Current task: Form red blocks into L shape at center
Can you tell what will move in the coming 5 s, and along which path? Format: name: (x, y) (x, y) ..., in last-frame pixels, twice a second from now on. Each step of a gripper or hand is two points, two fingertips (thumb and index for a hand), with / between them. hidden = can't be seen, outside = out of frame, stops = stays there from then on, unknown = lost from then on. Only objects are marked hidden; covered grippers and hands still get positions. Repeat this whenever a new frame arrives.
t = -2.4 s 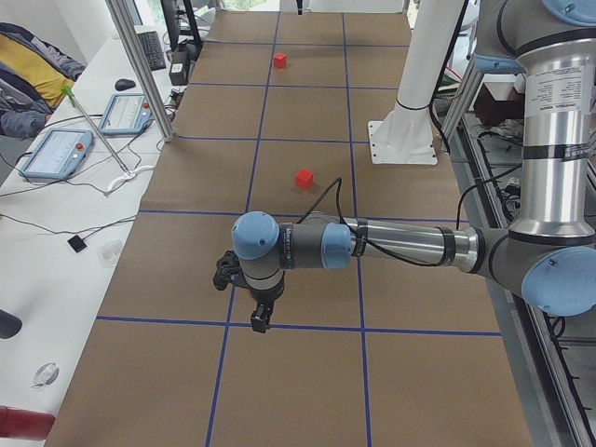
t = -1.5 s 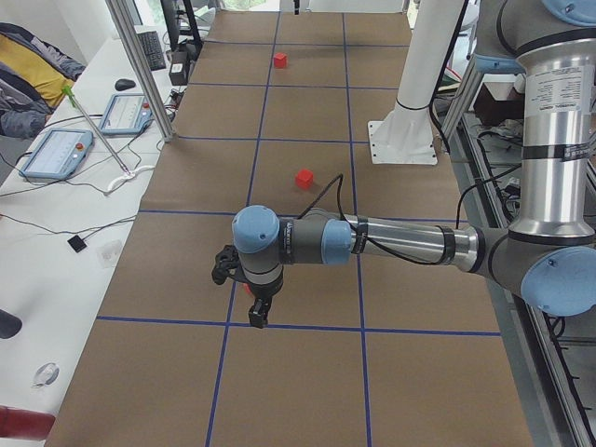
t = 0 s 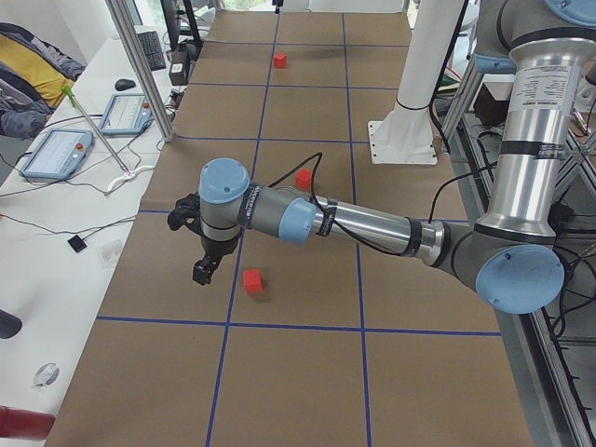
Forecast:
red block: (280, 61) (280, 61) (280, 61) (280, 61) (280, 61) (280, 61) (279, 63) (276, 66) (276, 71) (287, 88) (298, 106)
robot's right gripper: (276, 24)/(275, 17) (274, 41)/(276, 33) (279, 50)/(274, 41) (286, 56)/(276, 50) (286, 61)/(274, 56) (287, 63)/(275, 58) (285, 64)/(277, 60) (280, 63)/(274, 60) (277, 74)/(274, 71) (283, 86)/(282, 82) (294, 106)/(295, 100)

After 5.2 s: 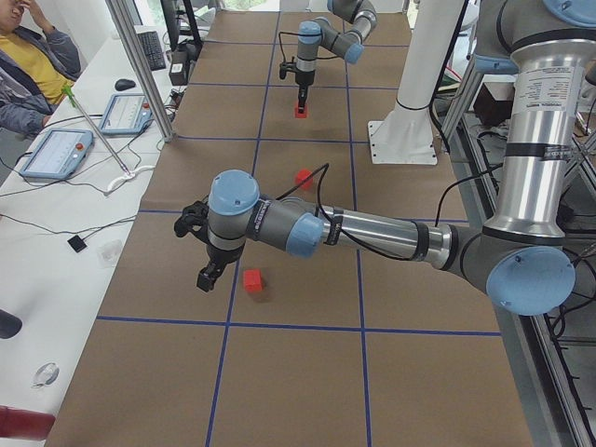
red block: (301, 111) (304, 120) (308, 129) (311, 136) (312, 136) (312, 136) (313, 136) (313, 136) (313, 136) hidden hidden
robot's left gripper: (210, 286)/(231, 259) (209, 286)/(231, 259) (210, 286)/(231, 259) (210, 287)/(231, 259) (210, 287)/(231, 260) (210, 288)/(231, 260) (210, 287)/(231, 260) (208, 278)/(231, 253) (227, 239)/(246, 217) (255, 194)/(271, 174) (279, 177)/(292, 160)
robot's right gripper: (299, 113)/(300, 107) (307, 133)/(309, 126) (308, 137)/(309, 130) (309, 138)/(310, 130) (310, 139)/(311, 131) (310, 140)/(311, 131) (310, 139)/(311, 127) (290, 114)/(291, 103) (269, 68)/(268, 58) (273, 34)/(268, 25) (287, 19)/(283, 11)

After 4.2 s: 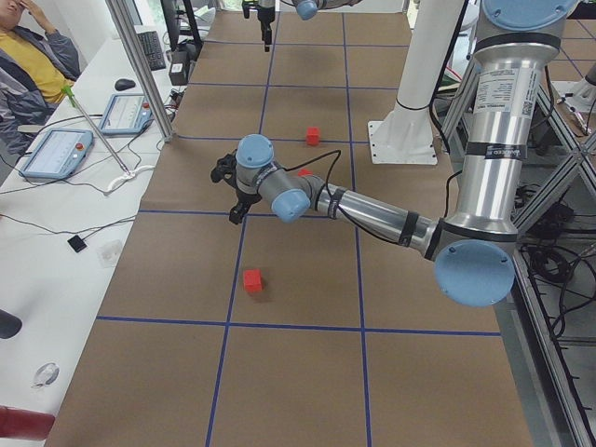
red block: (304, 179) (304, 179) (304, 179) (304, 179) (304, 179) (304, 179) (304, 179) (304, 179) (302, 176) (299, 168) (295, 161)
robot's left gripper: (239, 220)/(256, 199) (265, 184)/(279, 165) (285, 179)/(297, 162) (296, 183)/(307, 168) (300, 179)/(311, 164) (300, 181)/(311, 166) (300, 183)/(311, 169) (301, 181)/(309, 171) (301, 181)/(309, 171) (301, 177)/(308, 168) (295, 164)/(301, 155)
robot's right gripper: (267, 52)/(264, 43) (279, 24)/(275, 16) (289, 19)/(285, 10) stops

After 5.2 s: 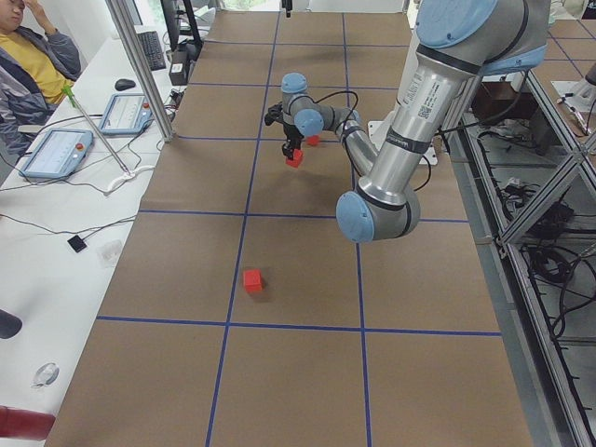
red block: (294, 158) (281, 140) (287, 134) (292, 132) (295, 133) stops
seated person's hand: (25, 7)/(20, 0) (26, 7)/(20, 0) (31, 7)/(28, 1) (35, 11)/(33, 4) (36, 15)/(34, 8) (36, 14)/(32, 7) (36, 13)/(31, 6) (39, 15)/(35, 7) (33, 12)/(29, 5) (21, 7)/(15, 0) (21, 7)/(15, 0)
robot's left gripper: (291, 160)/(297, 151) (279, 142)/(284, 133) (284, 133)/(286, 125) (293, 134)/(294, 126) stops

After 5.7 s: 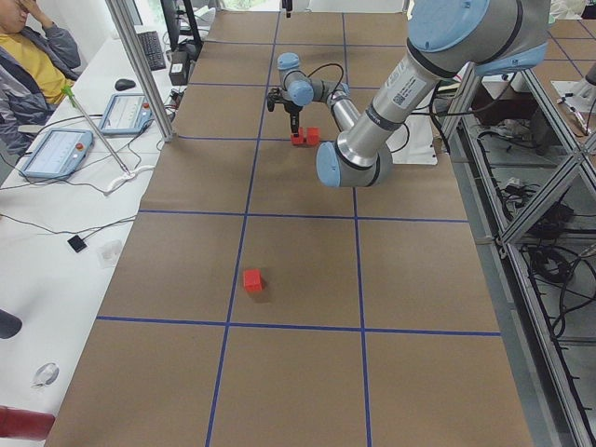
robot's left gripper: (297, 137)/(297, 129) (297, 138)/(297, 129) (296, 139)/(297, 128) (297, 134)/(299, 120) (292, 164)/(301, 148) (266, 213)/(286, 200) (244, 262)/(271, 253) (242, 278)/(269, 271) (238, 286)/(266, 280) stops

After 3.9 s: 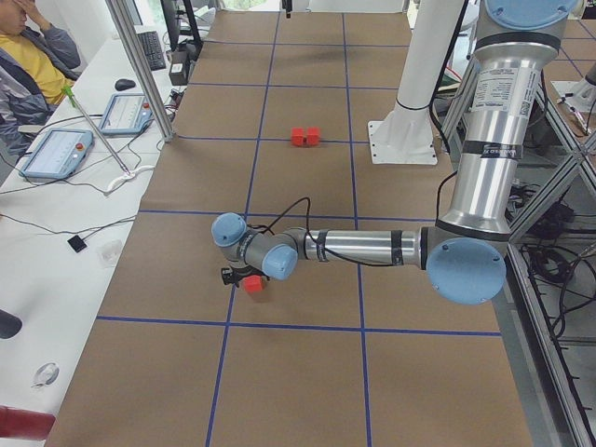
red block: (252, 280) (252, 280) (252, 280) (252, 280) (246, 259) (241, 239) (242, 216) (259, 190) (275, 164) (288, 146) (292, 146)
seated person's hand: (21, 9)/(14, 1) (23, 9)/(17, 1) (25, 9)/(20, 0) (27, 8)/(22, 0) (28, 8)/(23, 0) (28, 8)/(24, 0) (29, 8)/(25, 0) (28, 7)/(23, 0) (27, 6)/(22, 0) (31, 13)/(25, 9) (44, 37)/(39, 38)
robot's left gripper: (239, 286)/(266, 280) (237, 284)/(264, 278) (240, 282)/(267, 276) (241, 284)/(266, 279) (243, 284)/(259, 281) (232, 253)/(248, 251) (232, 217)/(248, 217) (247, 187)/(261, 188) (267, 161)/(280, 162) (282, 146)/(295, 146) (286, 148)/(298, 147)

